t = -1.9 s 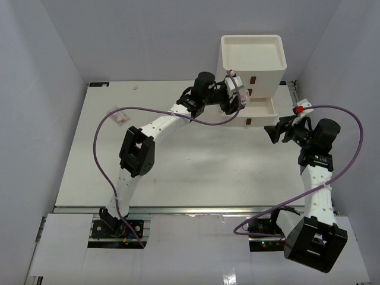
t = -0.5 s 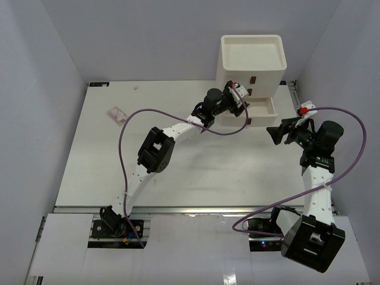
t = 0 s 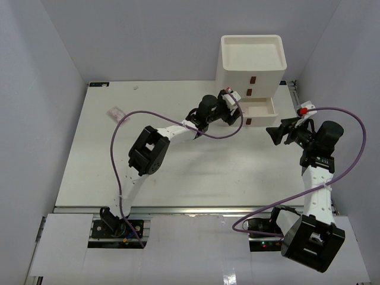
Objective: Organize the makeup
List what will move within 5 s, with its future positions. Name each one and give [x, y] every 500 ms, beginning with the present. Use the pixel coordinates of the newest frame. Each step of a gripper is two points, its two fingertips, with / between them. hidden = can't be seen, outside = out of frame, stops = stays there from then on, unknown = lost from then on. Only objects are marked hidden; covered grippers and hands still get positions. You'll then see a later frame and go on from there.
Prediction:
clear eyeshadow palette: [118, 115] [118, 115] hidden hidden [118, 117] [119, 119] [131, 116] [184, 108] [241, 102] hidden hidden
robot's left gripper: [232, 100]/[242, 112] [156, 97]/[169, 93] [119, 116]/[131, 103] [111, 125]/[122, 114] [108, 123]/[120, 113] [109, 122]/[121, 113] [115, 120]/[125, 113] [185, 105]/[192, 105] [237, 99]/[244, 108] [240, 91]/[249, 102] [234, 91]/[246, 104]

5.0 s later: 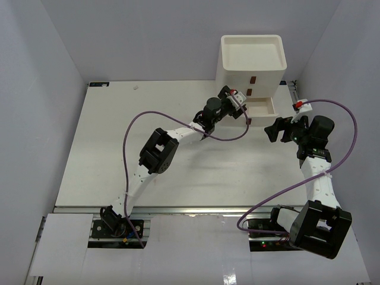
robot's left gripper: [234, 91]/[246, 104] [232, 97]/[243, 110] [194, 95]/[202, 103] [167, 136]/[177, 147] [161, 140]/[173, 150] stops
robot's right gripper: [265, 128]/[282, 124] [258, 136]/[270, 126] [246, 155]/[252, 138] [237, 150]/[235, 135] [240, 130]/[240, 125] [227, 106]/[228, 105] [221, 100]/[221, 100] [230, 98]/[230, 98] [220, 102]/[220, 102] [221, 100]/[221, 100] [226, 98]/[226, 98]

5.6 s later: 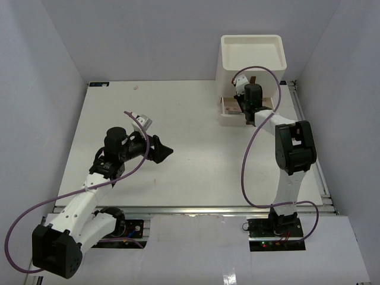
white drawer with brown handle: [248, 112] [248, 112] [248, 112] [248, 112] [248, 112] [248, 112] [248, 112] [248, 112] [248, 112] [247, 108] [246, 100]
robot's right gripper: [245, 102]/[245, 102] [245, 99]/[262, 93] [244, 110]/[260, 107] [243, 108]/[260, 106] [246, 107]/[259, 106] [245, 106]/[256, 98] [238, 109]/[248, 95] [237, 107]/[244, 96] [241, 130]/[241, 129] [245, 125]/[245, 123] [243, 111]/[245, 106]

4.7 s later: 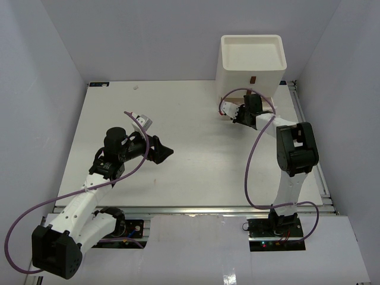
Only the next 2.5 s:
white drawer with brown handle: [247, 106] [246, 99] stops
robot's right gripper: [245, 119]/[246, 116] [242, 110]/[245, 104] [238, 112]/[245, 100] [236, 117]/[244, 103] [246, 106]/[264, 93] [255, 141]/[274, 134]

